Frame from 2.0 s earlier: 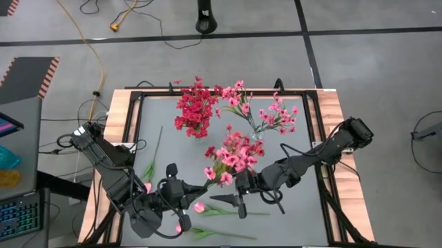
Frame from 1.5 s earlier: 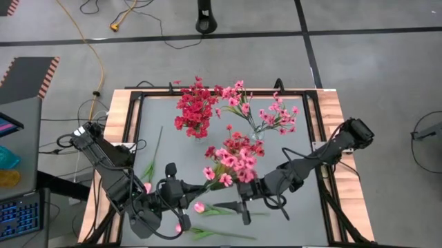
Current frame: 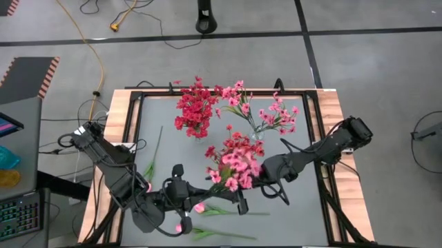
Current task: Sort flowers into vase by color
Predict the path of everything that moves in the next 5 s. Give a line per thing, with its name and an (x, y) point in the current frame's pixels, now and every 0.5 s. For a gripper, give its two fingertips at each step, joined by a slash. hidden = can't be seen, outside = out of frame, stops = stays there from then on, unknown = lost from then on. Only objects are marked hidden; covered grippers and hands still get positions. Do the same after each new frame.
pink blossom bunch: (232, 176) (233, 178) (240, 180) (283, 166) (289, 150) (283, 135) (278, 121) (275, 108) (265, 107) (257, 111) (254, 113)
pink blossom bunch: (276, 118) (276, 118) (276, 118) (276, 118) (276, 118) (276, 118) (276, 118) (271, 105) (268, 95) stops
robot's left gripper: (212, 192)/(212, 192) (215, 194)/(215, 194) (214, 198)/(214, 206) (197, 198)/(197, 207) stops
robot's right gripper: (211, 194)/(208, 179) (212, 195)/(209, 186) (215, 195)/(215, 194) (259, 187)/(258, 186) (276, 154)/(276, 153) (272, 138)/(273, 136) (266, 124)/(266, 123) (265, 109)/(265, 109) (256, 112)/(257, 111) (253, 116)/(254, 115) (252, 117)/(254, 115)

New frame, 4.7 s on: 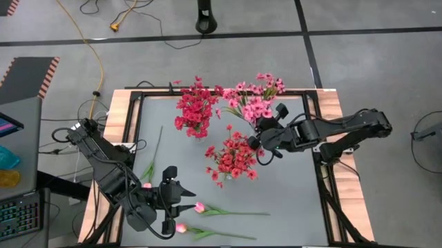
robot's left gripper: (196, 196)/(196, 205) (196, 196)/(196, 205) (196, 196)/(196, 205) (191, 194)/(192, 202) (172, 162)/(176, 168) (166, 152)/(170, 157) (155, 152)/(159, 156) (154, 151)/(158, 154) (154, 152)/(157, 153) (156, 153)/(156, 153) (159, 151)/(159, 151)
robot's right gripper: (252, 117)/(253, 116) (252, 117)/(254, 115) (253, 123)/(260, 115) (263, 121)/(270, 112) (280, 128)/(285, 119) (281, 162)/(283, 151) (284, 168)/(283, 157) (286, 168)/(283, 157) (282, 164)/(279, 153) (281, 162)/(278, 151) (284, 158)/(282, 146)

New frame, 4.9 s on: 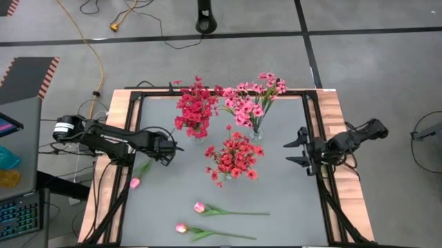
pink tulip: (147, 164) (153, 166) (167, 203) (191, 217) (211, 223) stops
robot's left gripper: (157, 151)/(157, 151) (164, 153)/(164, 153) (178, 194)/(178, 194) (201, 224)/(201, 224) (218, 221)/(217, 224) (214, 212)/(213, 215) (196, 185)/(196, 185) (179, 151)/(179, 151) (176, 143)/(176, 143) (170, 145)/(170, 145) (171, 145)/(171, 145)
robot's right gripper: (286, 157)/(284, 146) (283, 159)/(281, 148) (283, 159)/(281, 148) (283, 159)/(281, 148) (282, 159)/(280, 148) (282, 159)/(280, 148) (281, 156)/(280, 145) (280, 152)/(279, 141) stops

